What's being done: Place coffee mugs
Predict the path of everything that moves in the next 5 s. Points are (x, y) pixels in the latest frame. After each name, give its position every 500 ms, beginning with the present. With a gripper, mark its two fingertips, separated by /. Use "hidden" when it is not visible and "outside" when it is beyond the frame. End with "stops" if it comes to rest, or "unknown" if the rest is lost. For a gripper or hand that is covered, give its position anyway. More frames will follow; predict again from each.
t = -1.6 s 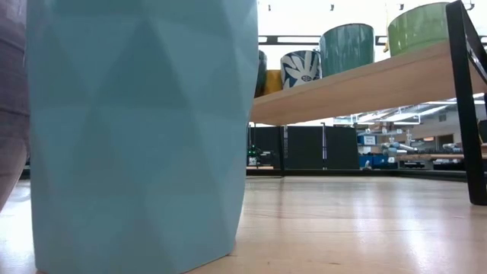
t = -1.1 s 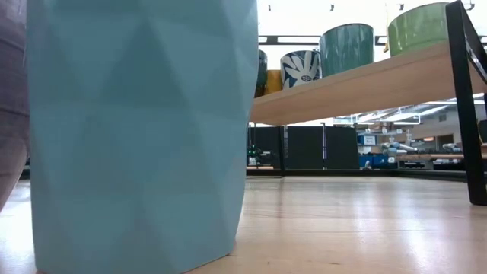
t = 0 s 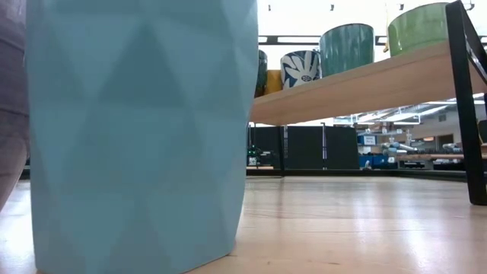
purple and cream mug: (0, 103) (0, 103) (0, 103) (0, 104) (13, 99) (95, 62) (245, 32) (253, 43) (261, 53) (268, 62) (270, 62)
left gripper: outside outside outside outside outside outside (224, 19)/(230, 11) (235, 32)/(240, 24) (245, 45)/(249, 36) (255, 55)/(258, 46) (261, 55)/(262, 46)

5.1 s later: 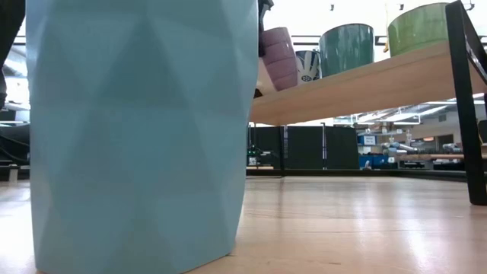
purple and cream mug: (270, 62) (275, 62) (279, 64) stops
left gripper: (262, 56)/(263, 46) (271, 51)/(272, 43) (276, 45)/(273, 40) (279, 35)/(277, 31) (279, 18)/(287, 10) outside outside outside outside outside outside

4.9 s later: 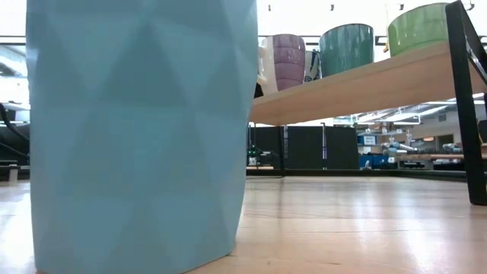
left gripper: outside outside outside (222, 107)/(234, 100) (226, 100)/(239, 92) (230, 92)/(244, 84) (218, 86)/(234, 79) (191, 115)/(206, 111) (180, 134)/(194, 131) (186, 140)/(196, 136) (191, 138)/(196, 135)

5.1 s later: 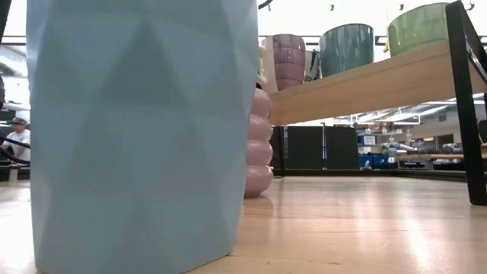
pink bubble mug: (236, 142) (246, 140) (255, 138) (264, 111) (272, 83) (282, 59) (295, 27) (311, 11) (325, 22) (329, 30) (331, 29)
left gripper: (192, 137)/(196, 134) (200, 131)/(204, 128) (208, 125)/(212, 122) (219, 93)/(223, 90) (228, 62)/(232, 59) (237, 40)/(241, 38) (248, 15)/(252, 14) (264, 0)/(268, 0) (280, 0)/(281, 0) (286, 0)/(283, 0) (288, 0)/(285, 0)

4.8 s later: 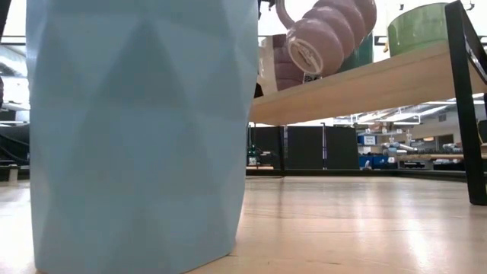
pink bubble mug: (331, 29) (332, 29) (332, 28) (331, 29) (336, 31) (341, 32) (344, 31) (349, 30) (349, 30) (345, 33) (341, 36)
left gripper: (288, 0)/(285, 0) (288, 0)/(285, 0) (288, 0)/(285, 0) (291, 0)/(288, 0) (298, 0)/(295, 0) (309, 2)/(307, 5) (321, 5)/(317, 14) (318, 7)/(309, 20) (318, 9)/(309, 22) (326, 14)/(315, 27) (320, 21)/(309, 31)
right gripper: outside outside (382, 5)/(361, 1) (371, 17)/(357, 8) (375, 12)/(363, 6) (379, 5)/(366, 2) (380, 4)/(367, 1) outside outside (382, 0)/(369, 0) (376, 6)/(364, 3)

